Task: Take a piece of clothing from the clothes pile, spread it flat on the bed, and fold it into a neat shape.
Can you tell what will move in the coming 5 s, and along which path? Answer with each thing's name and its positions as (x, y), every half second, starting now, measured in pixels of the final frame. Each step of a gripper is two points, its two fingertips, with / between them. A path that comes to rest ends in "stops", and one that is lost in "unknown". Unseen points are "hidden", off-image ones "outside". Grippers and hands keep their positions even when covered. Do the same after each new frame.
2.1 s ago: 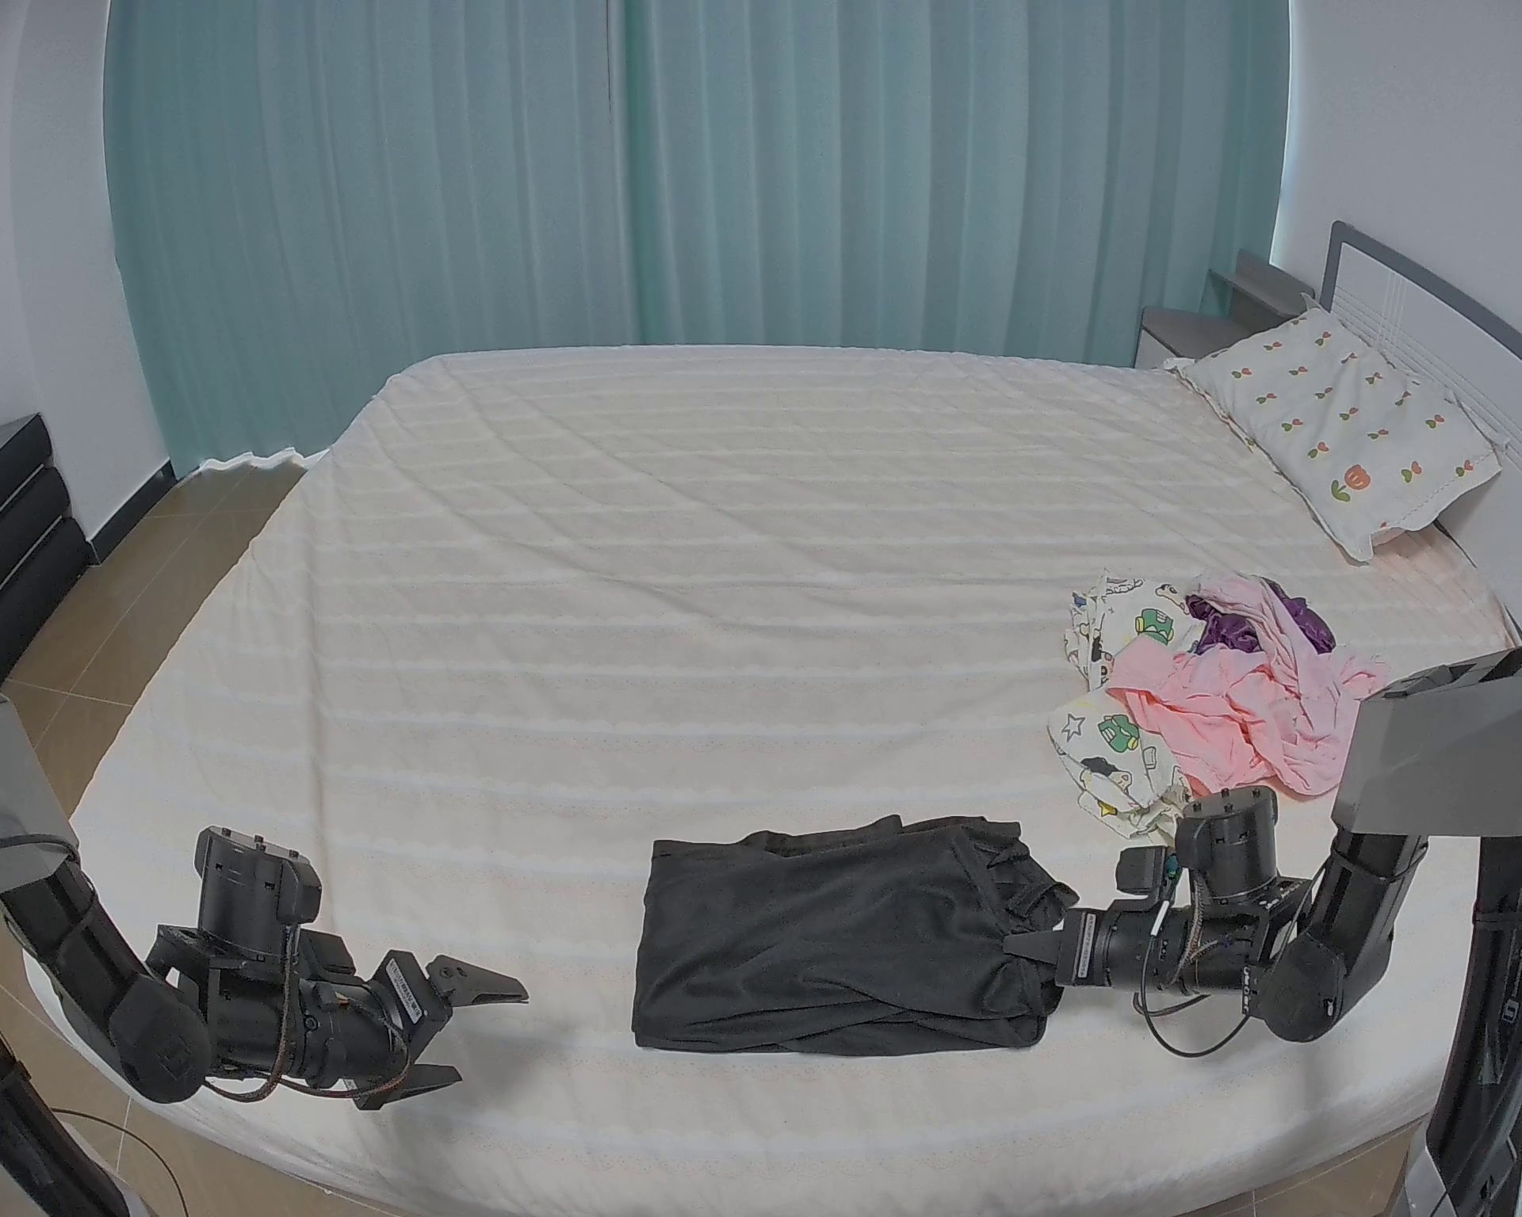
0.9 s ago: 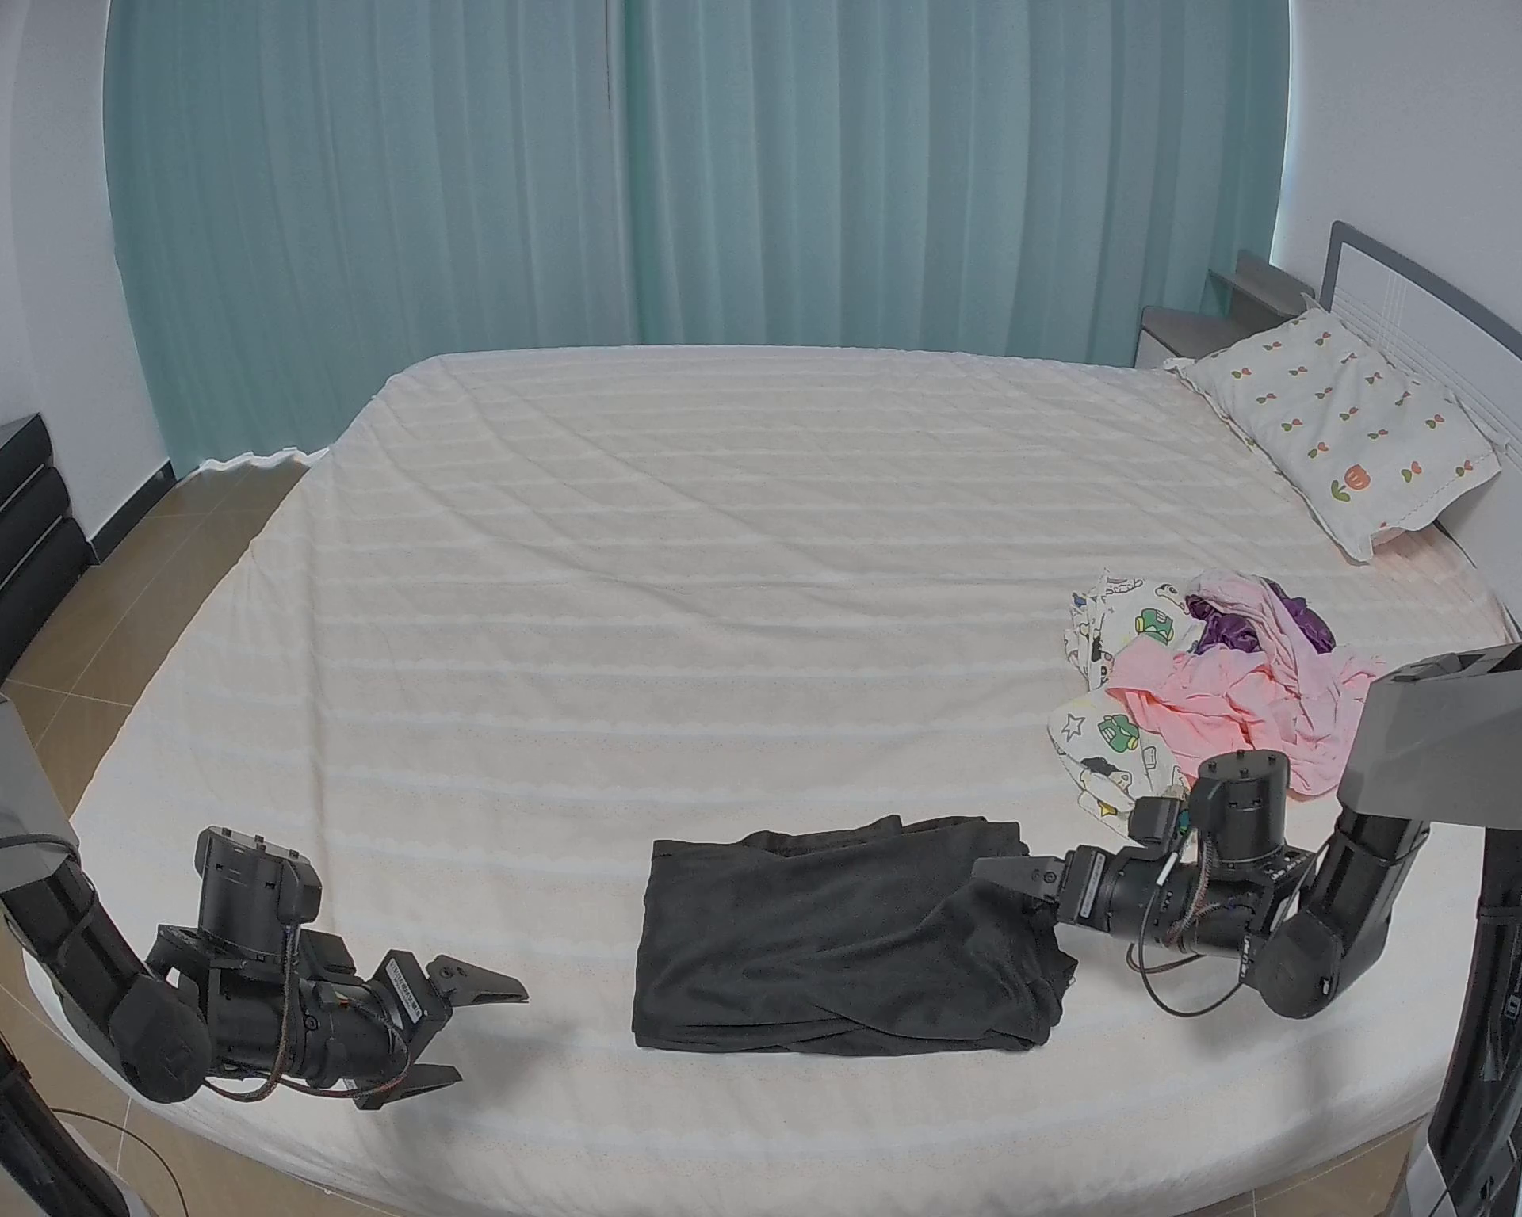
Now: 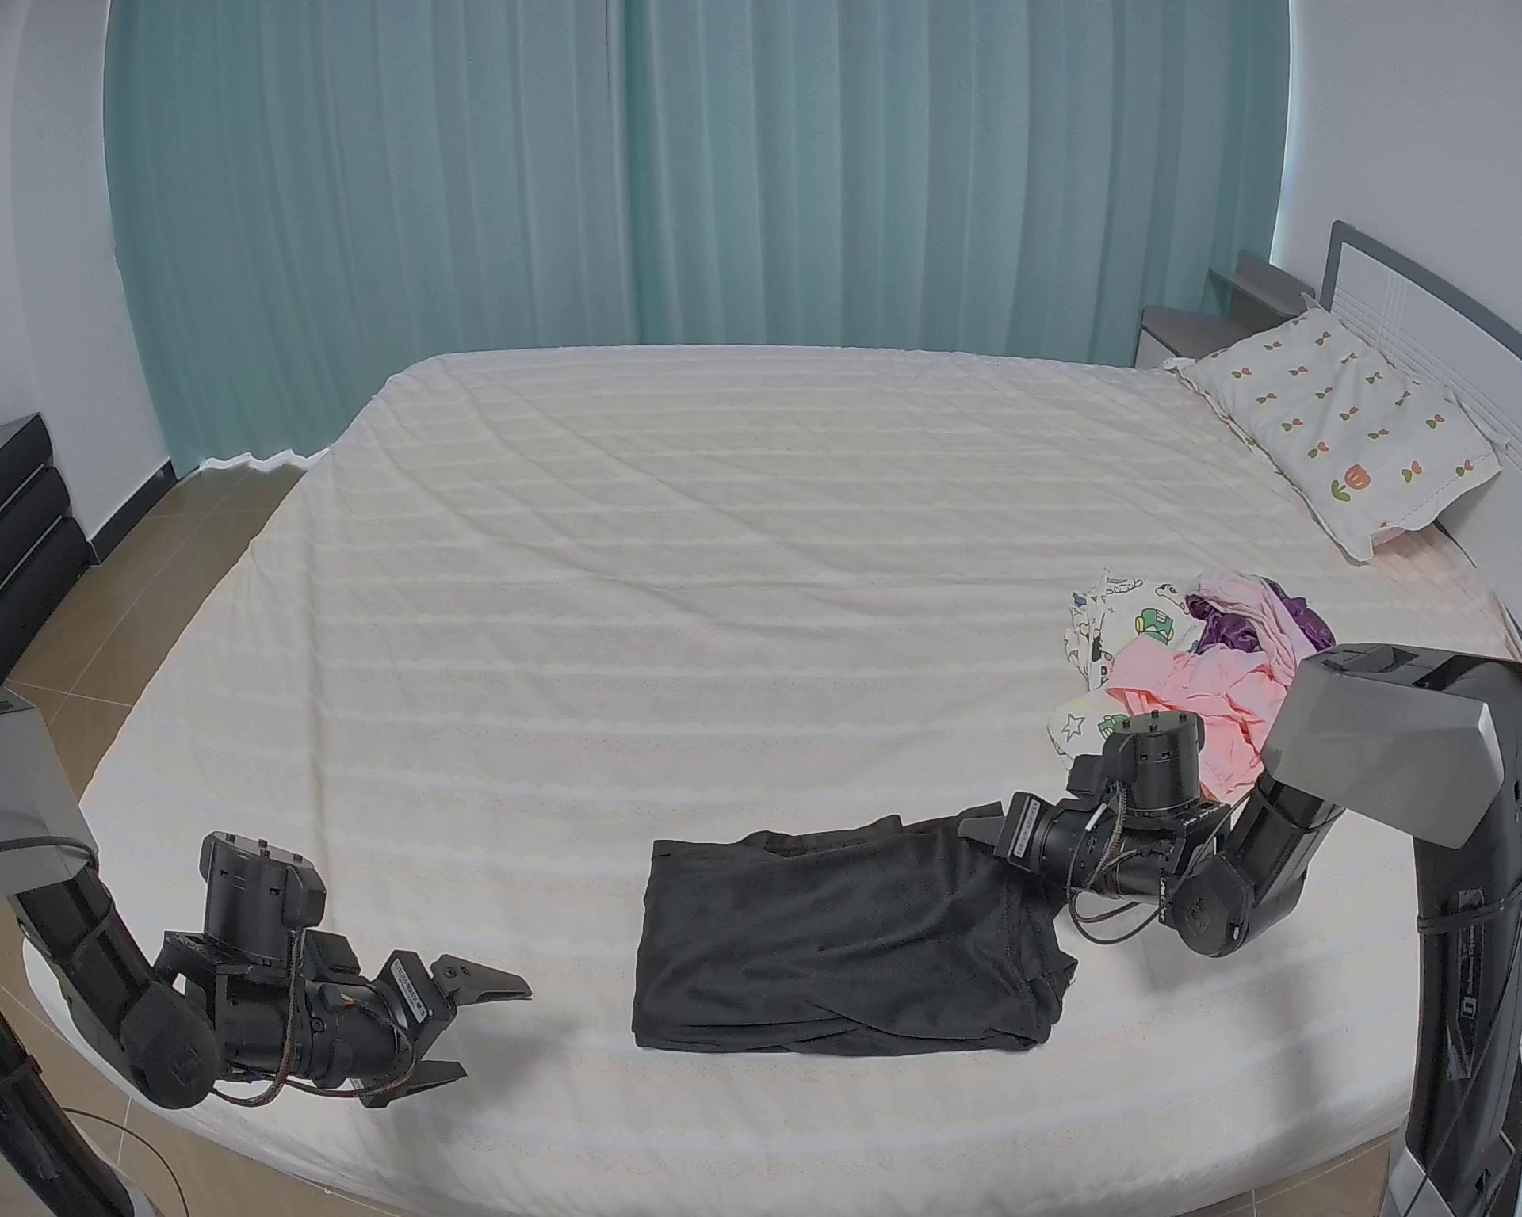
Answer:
robot's right gripper: (965, 824)/(980, 831) (993, 805)/(997, 808) (981, 784)/(1006, 803) (1000, 805)/(1061, 853) (954, 896)/(1028, 925) (955, 951)/(1033, 966) (948, 963)/(1020, 975) (1026, 975)/(1031, 976) (1044, 1006)/(1056, 1007) (1015, 907)/(1082, 925) (969, 789)/(1037, 822)

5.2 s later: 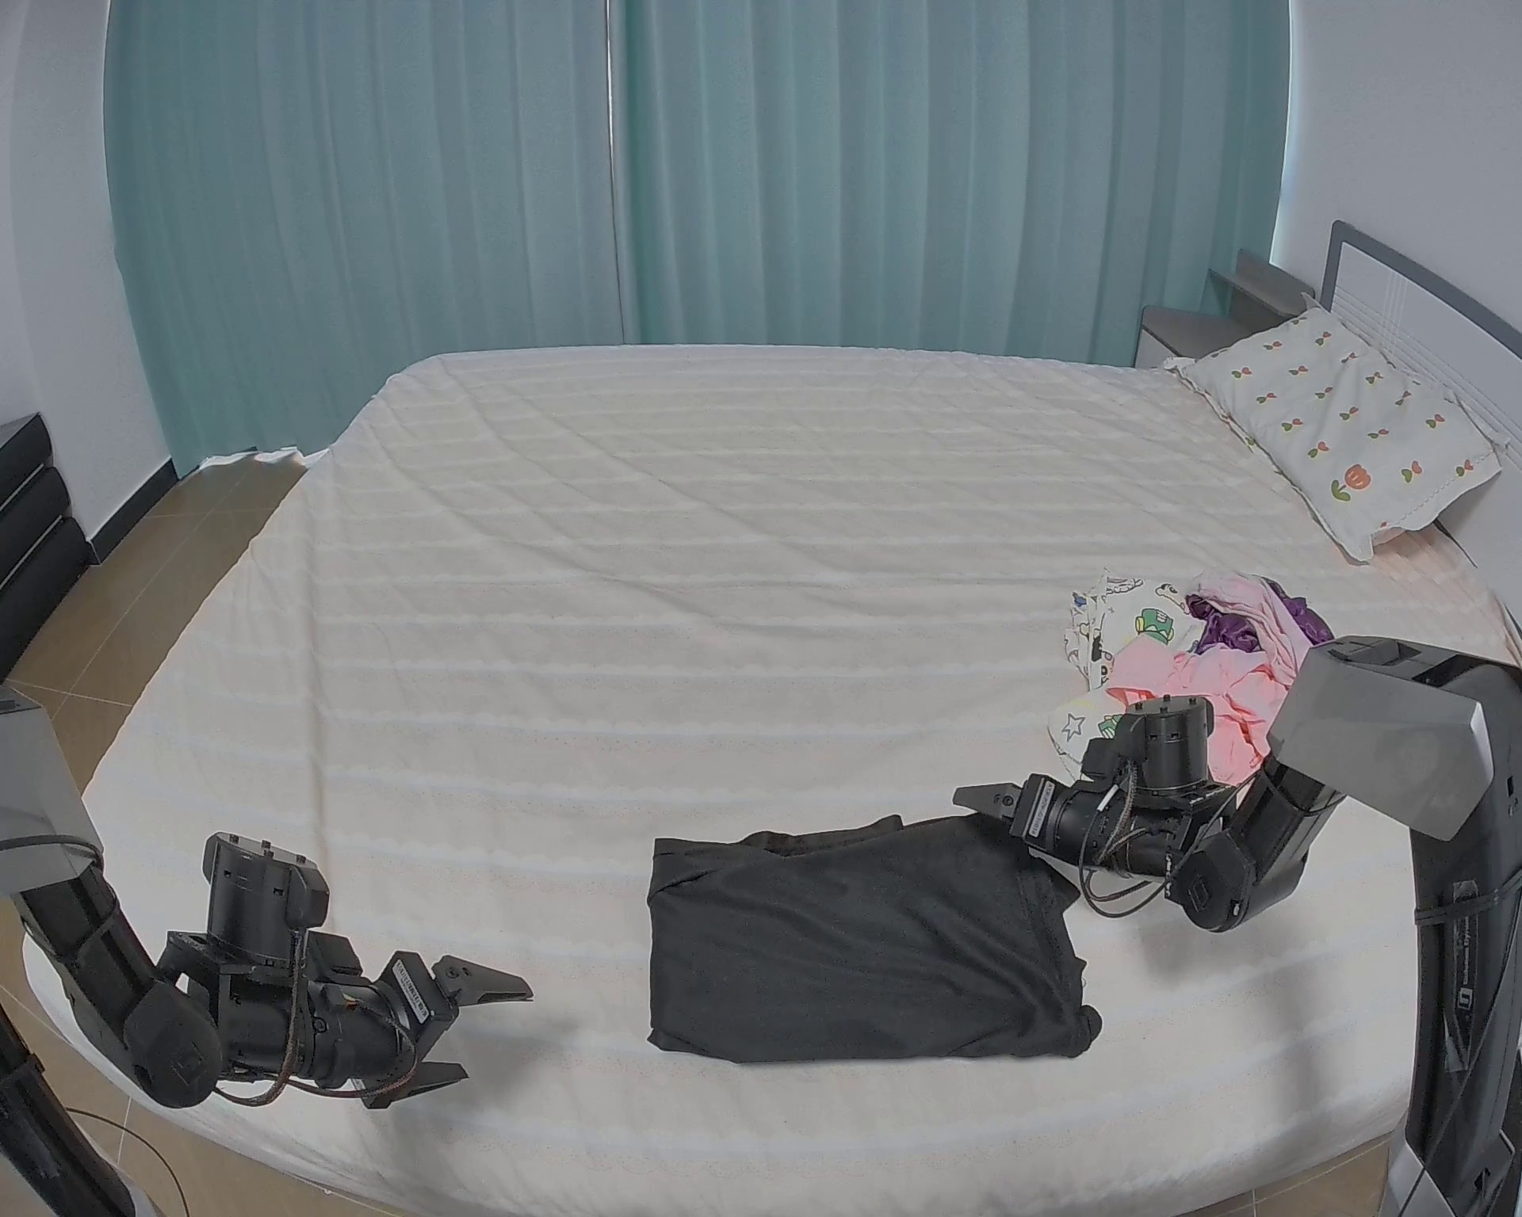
black folded garment: (866, 941) (868, 939) (870, 937) (870, 936) (870, 936) (870, 936) (874, 942) (875, 945) (875, 946) (847, 967) (816, 987)
robot's right gripper: (960, 793)/(1022, 823) (997, 795)/(1001, 798) (1011, 784)/(1014, 787) (1010, 791)/(1018, 798) (1023, 810)/(1084, 856) (1017, 964)/(1091, 988) (1048, 1020)/(1053, 1021) (1037, 1013)/(1070, 1020) (1055, 917)/(1120, 951) stops

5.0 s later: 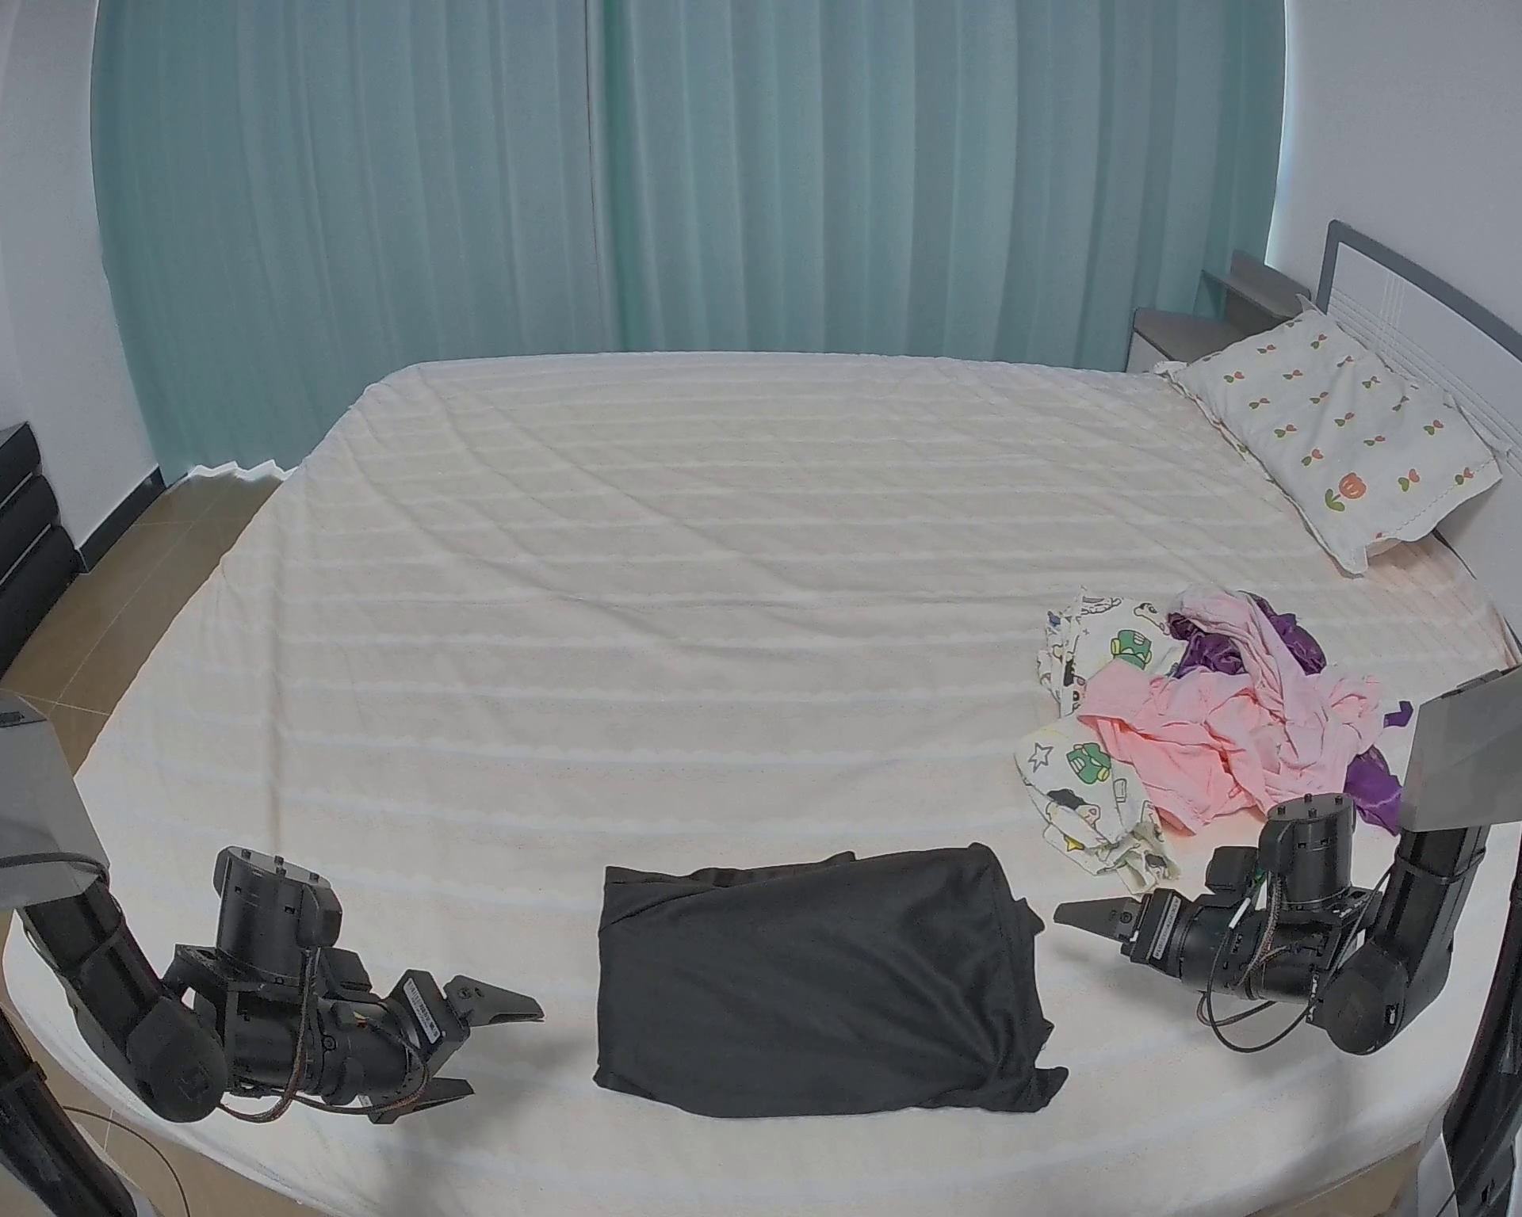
black folded garment: (821, 986) (758, 994) (742, 993) (742, 937) (743, 900) (744, 889) (744, 889) (741, 888) (730, 884) (706, 883) (677, 886)
robot's left gripper: (472, 1088)/(541, 1013) (476, 1040)/(547, 966) (478, 1012)/(567, 968) (470, 1032)/(563, 990) (494, 971)/(584, 923) (523, 892)/(612, 852) (560, 884)/(645, 849) (583, 873)/(635, 854) (579, 862)/(587, 859) (542, 852)/(550, 849) (515, 852)/(523, 849)

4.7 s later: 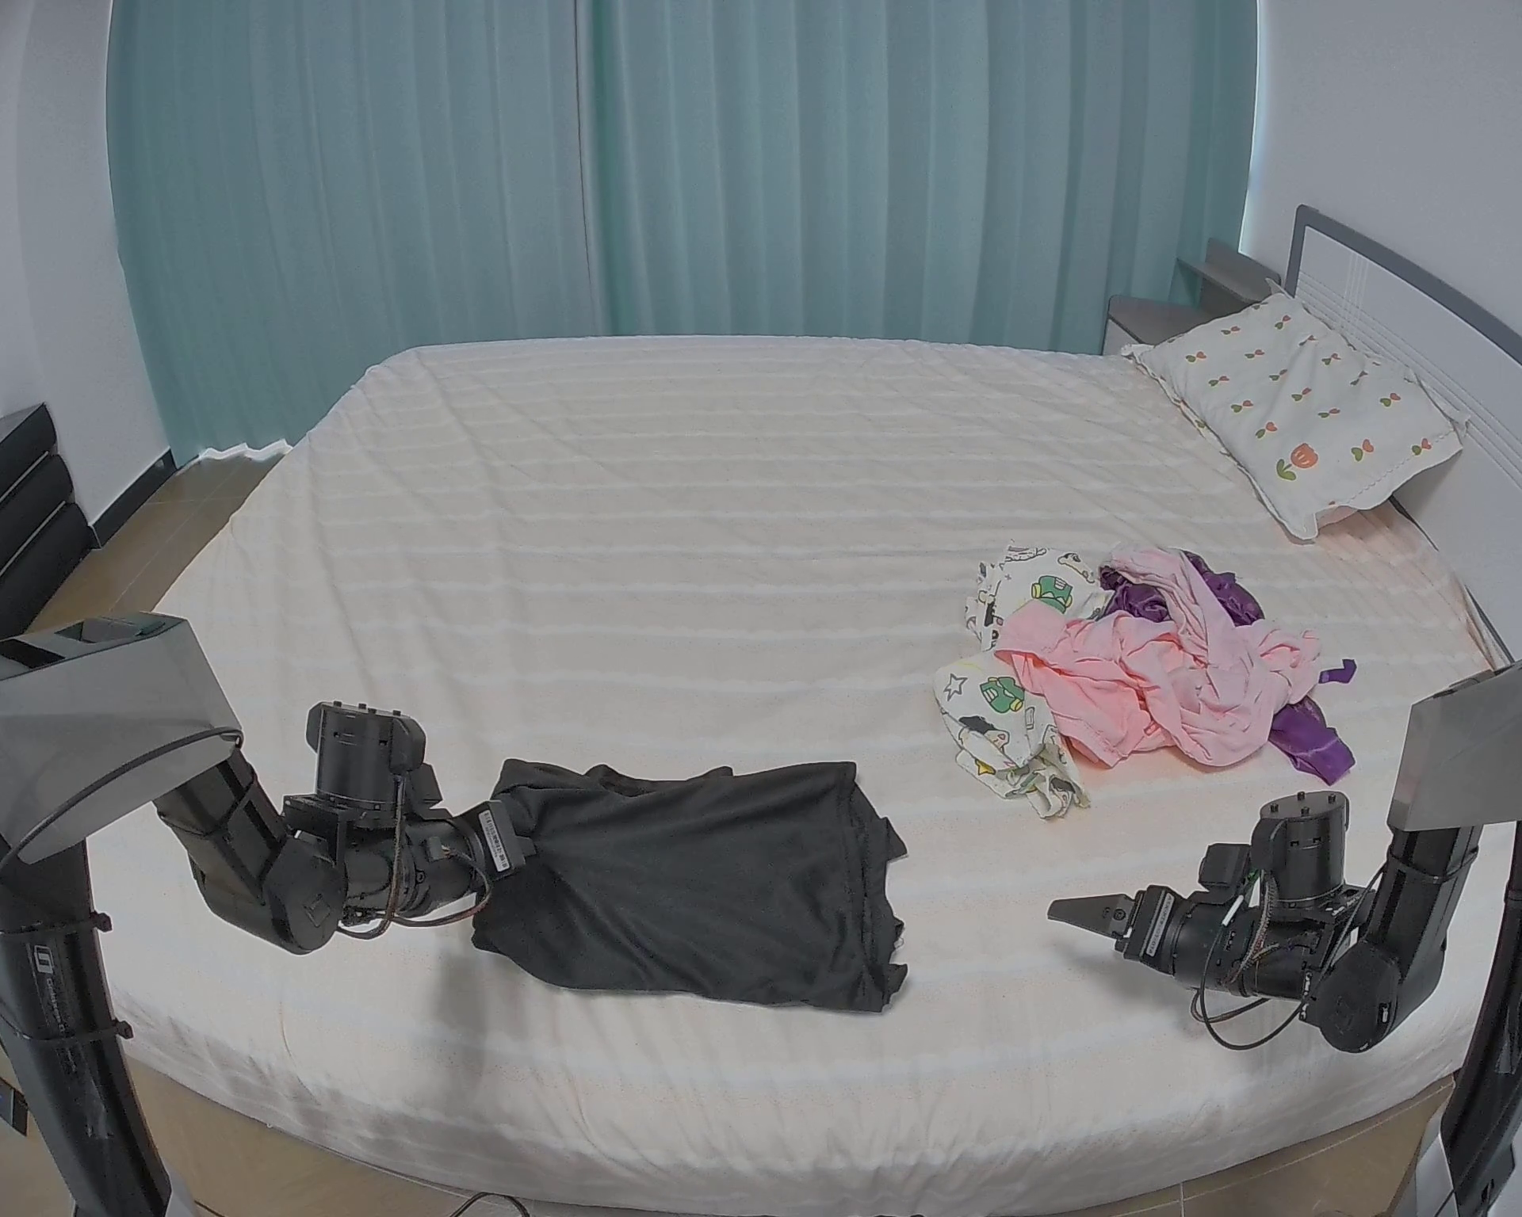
black folded garment: (690, 884) (669, 888) (651, 891) (630, 891) (624, 898) (622, 907) (621, 910) (621, 910) (622, 911) (628, 915) (633, 918)
robot's left gripper: (524, 851)/(532, 847) (501, 852)/(508, 849) (480, 853)/(488, 849) (459, 848)/(467, 844) (451, 850)/(458, 846) (446, 874)/(465, 862) (366, 920)/(433, 859) (334, 941)/(377, 862) (334, 954)/(376, 875) stops
robot's right gripper: (1055, 905)/(1119, 940) (1054, 906)/(1119, 940) (1053, 907)/(1118, 942) (1049, 911)/(1114, 945) (1049, 911)/(1114, 945) (1046, 913)/(1112, 946) (997, 921)/(1068, 953) (794, 944)/(891, 968) (726, 994)/(815, 1003) (804, 1033)/(812, 1034) (819, 1007)/(826, 1007)

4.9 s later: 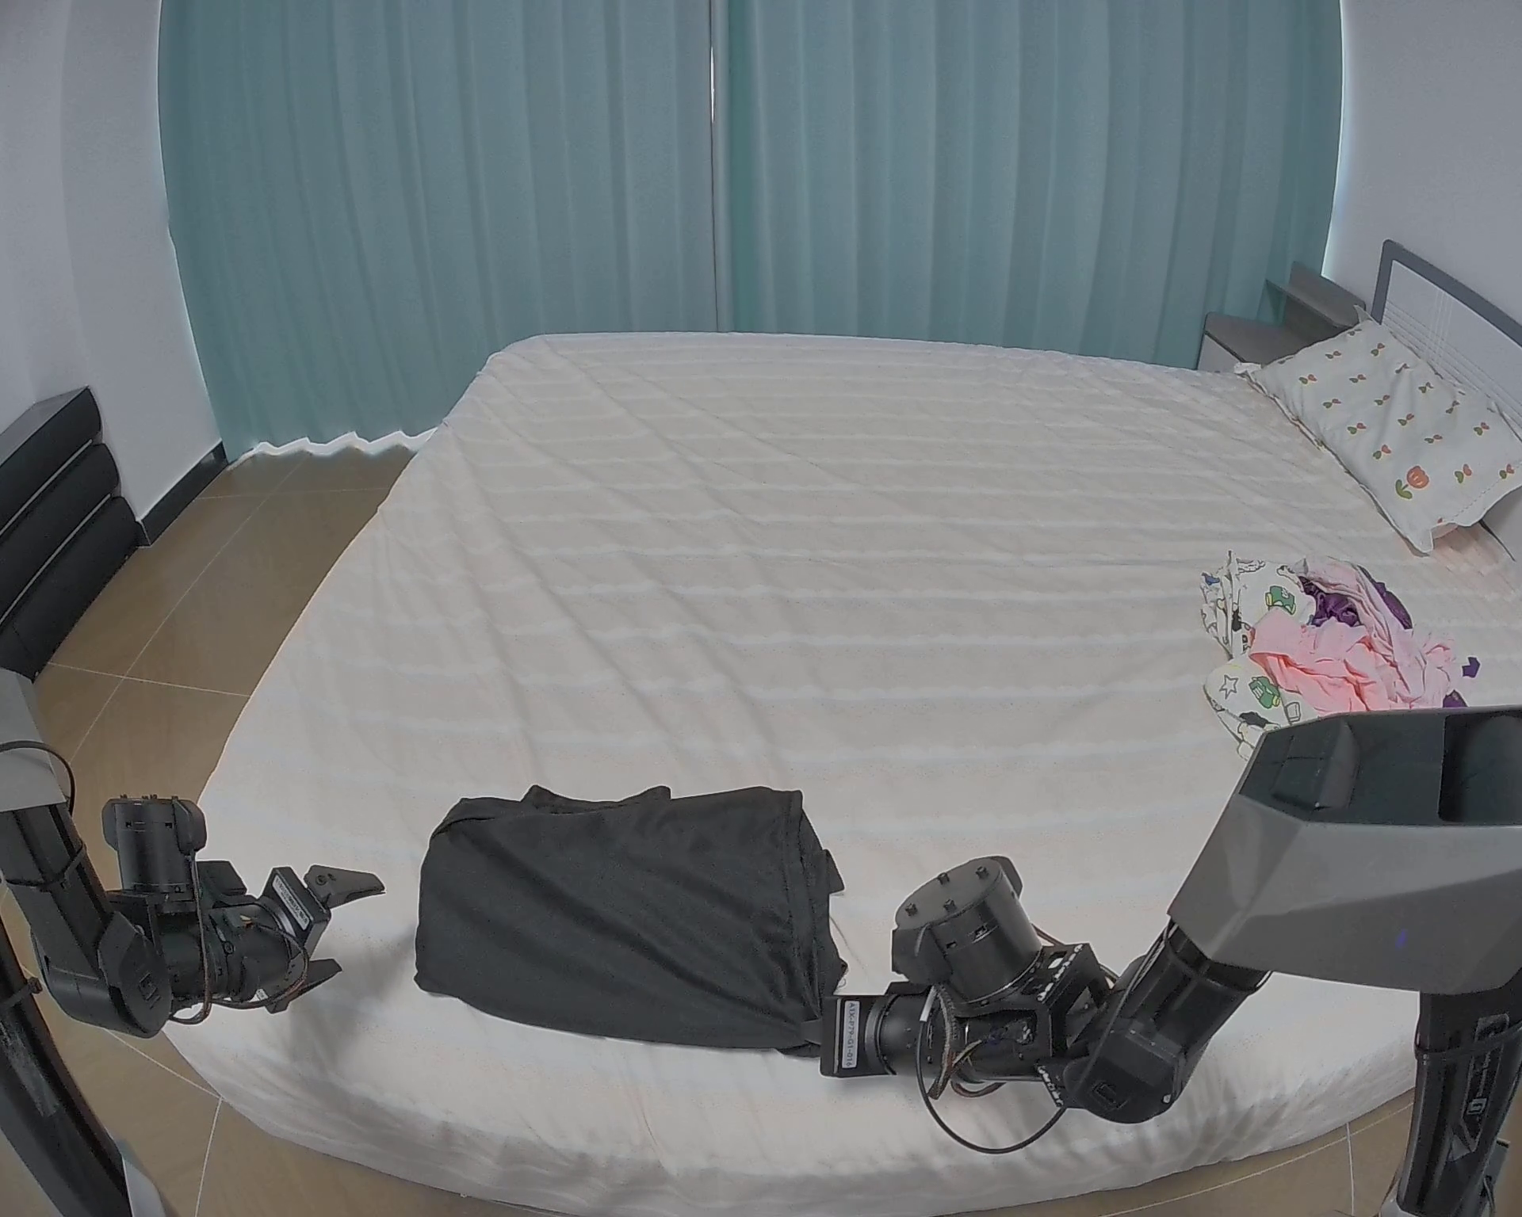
robot's right gripper: (809, 1025)/(816, 1025) (844, 969)/(851, 970) (830, 1037)/(852, 1035) (796, 926)/(901, 932) (737, 786)/(834, 818) (738, 777)/(829, 810) (790, 781)/(795, 783) (811, 753)/(816, 755) (828, 752)/(832, 754) (838, 751)/(842, 753) (812, 734)/(879, 773)

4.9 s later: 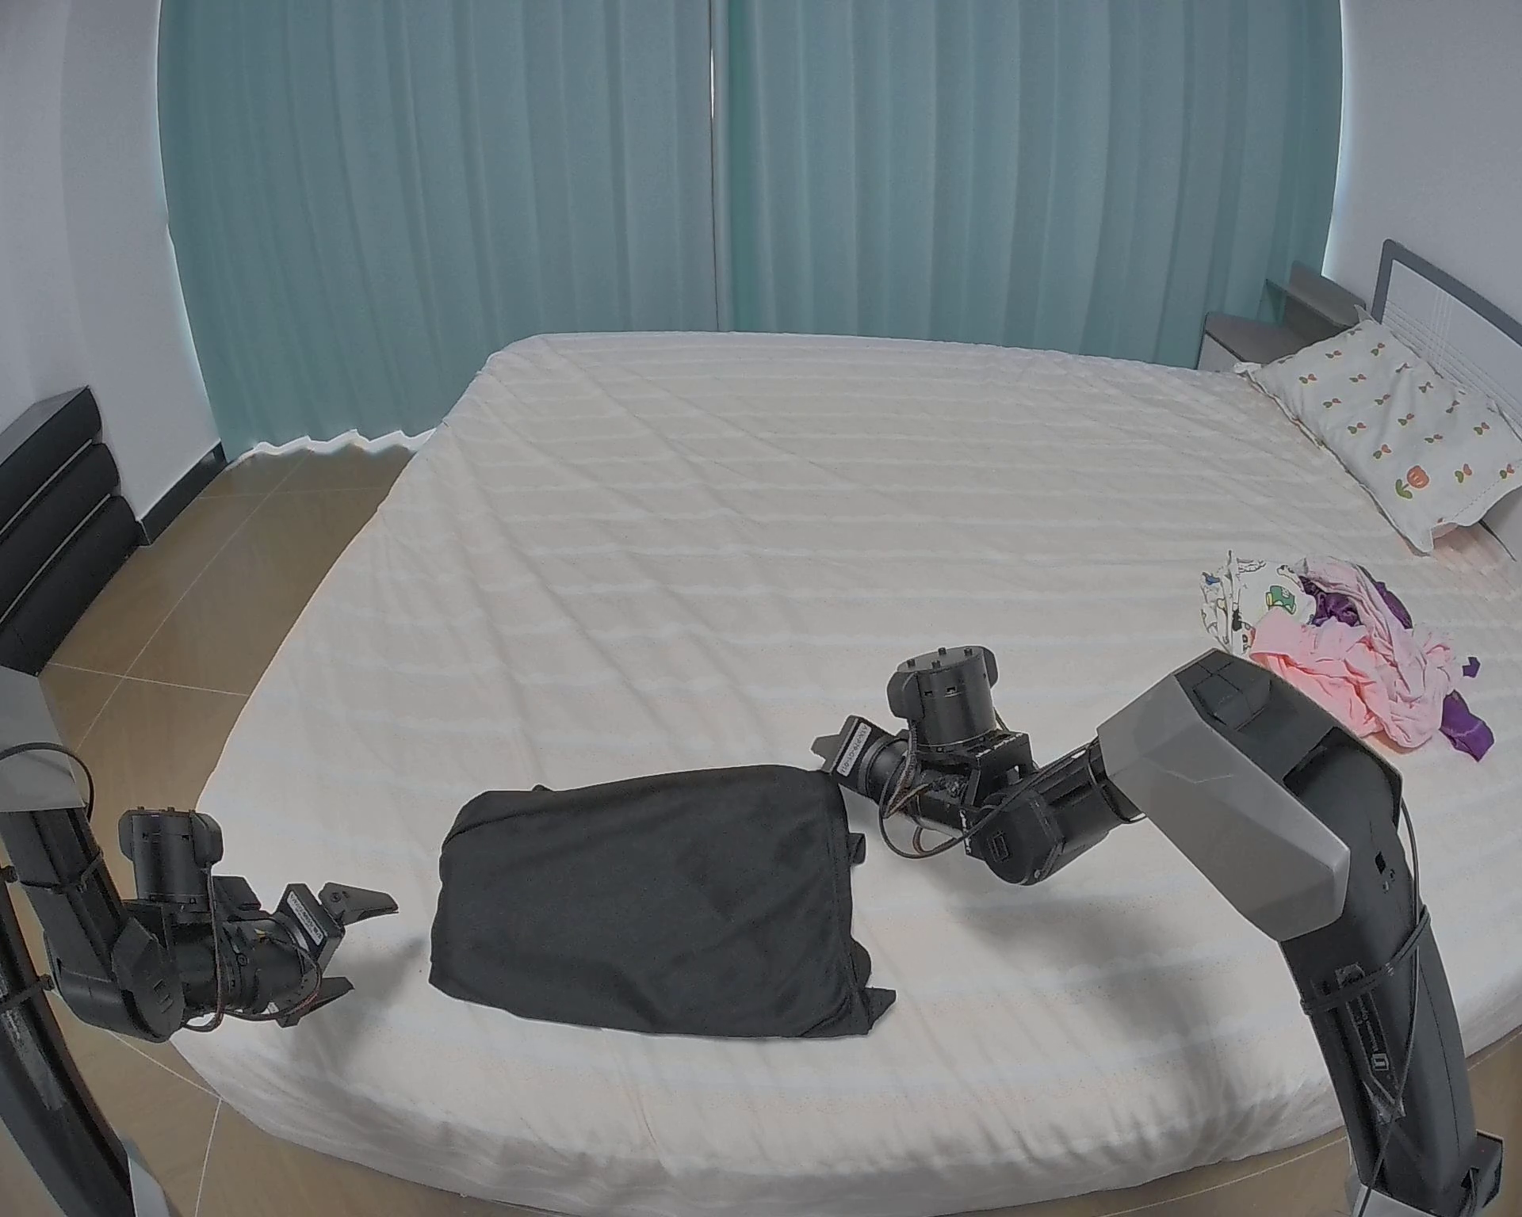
robot's left gripper: (350, 981)/(394, 905) (348, 968)/(391, 891) (331, 896)/(376, 826) (282, 940)/(316, 911) (222, 1046)/(253, 1093) (145, 1052)/(197, 1118) (16, 971)/(118, 1021) (6, 984)/(114, 1023) (6, 984)/(116, 1023) (20, 983)/(135, 1035) (32, 990)/(141, 1039)
robot's right gripper: (824, 742)/(864, 765) (848, 736)/(931, 786) (961, 718)/(1051, 769) (1174, 732)/(1250, 762) (1356, 889)/(1414, 884) (1392, 1006)/(1457, 961) (1408, 1035)/(1478, 976) (1442, 1000)/outside (1427, 1028)/(1510, 971) stops

